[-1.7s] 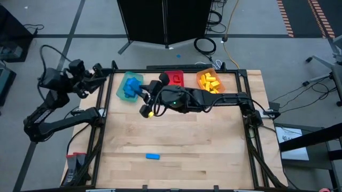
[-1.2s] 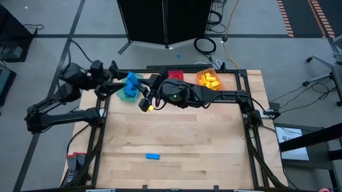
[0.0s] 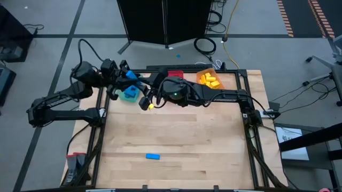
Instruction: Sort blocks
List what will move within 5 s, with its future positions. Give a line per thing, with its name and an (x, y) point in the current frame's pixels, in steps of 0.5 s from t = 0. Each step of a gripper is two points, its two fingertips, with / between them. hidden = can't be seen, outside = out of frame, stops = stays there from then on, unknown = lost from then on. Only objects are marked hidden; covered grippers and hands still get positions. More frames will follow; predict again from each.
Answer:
blue cylinder block: (153, 156) (153, 156) (153, 156) (153, 156) (153, 156) (153, 156) hidden hidden hidden (144, 92) (142, 73)
robot's left gripper: (139, 75)/(138, 79) (135, 70)/(134, 74) (130, 72)/(133, 74) (130, 83)/(133, 84) (129, 82)/(136, 86) (136, 78)/(139, 84) (113, 70)/(115, 78) (109, 76)/(111, 83) (109, 76)/(111, 83) (107, 67)/(103, 75) (115, 65)/(108, 72)
robot's right gripper: (135, 82)/(137, 79) (135, 85)/(141, 77) (151, 88)/(159, 79) (160, 94)/(167, 84) (163, 106)/(169, 96) (151, 146)/(152, 136) (152, 160)/(154, 151) (158, 156)/(159, 151) (154, 139)/(155, 136) (144, 88)/(146, 85) (142, 74)/(145, 71)

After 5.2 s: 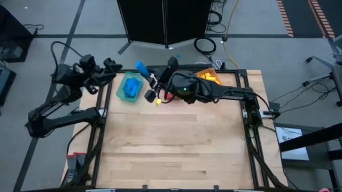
blue cylinder block: (143, 69) (141, 71) (140, 73) (138, 74) (138, 75) (137, 76) (138, 75) (140, 71) (135, 71) (133, 82) (132, 85)
robot's left gripper: (123, 67)/(116, 74) (141, 70)/(136, 77) (140, 66)/(137, 75) (140, 67)/(135, 77) (140, 66)/(136, 76) (139, 69)/(136, 76) (138, 70)/(136, 75) (138, 66)/(137, 71) (135, 67)/(138, 69) (129, 81)/(133, 82) (130, 82)/(133, 83)
robot's right gripper: (143, 73)/(145, 69) (143, 73)/(145, 69) (140, 77)/(142, 73) (139, 77)/(142, 73) (138, 79)/(140, 75) (137, 79)/(139, 75) (137, 78)/(139, 75) (138, 78)/(146, 66) (153, 85)/(161, 73) (161, 88)/(168, 76) (160, 94)/(166, 81)

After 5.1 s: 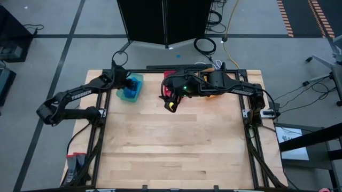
robot's left gripper: (129, 81)/(133, 83) (134, 80)/(139, 83) (91, 65)/(94, 75) (74, 81)/(77, 89) (90, 88)/(93, 95) (108, 92)/(111, 98) (116, 88)/(119, 93) (124, 84)/(126, 89) (132, 96)/(133, 103) (132, 101)/(133, 108) (132, 102)/(133, 110)
robot's right gripper: (160, 95)/(165, 83) (172, 92)/(177, 78) (242, 99)/(239, 82) (240, 113)/(235, 97) (242, 118)/(236, 104) (235, 125)/(229, 112) (235, 125)/(229, 112) (236, 124)/(229, 111) (231, 127)/(225, 114) (223, 128)/(219, 116) (222, 134)/(217, 121)

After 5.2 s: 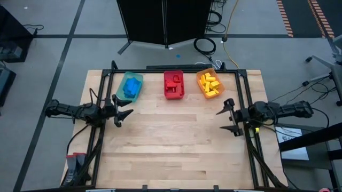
robot's left gripper: (132, 103)/(134, 111) (132, 102)/(134, 110) (134, 107)/(134, 116) (135, 117)/(132, 126) stops
robot's right gripper: (220, 129)/(216, 116) (215, 117)/(214, 105) stops

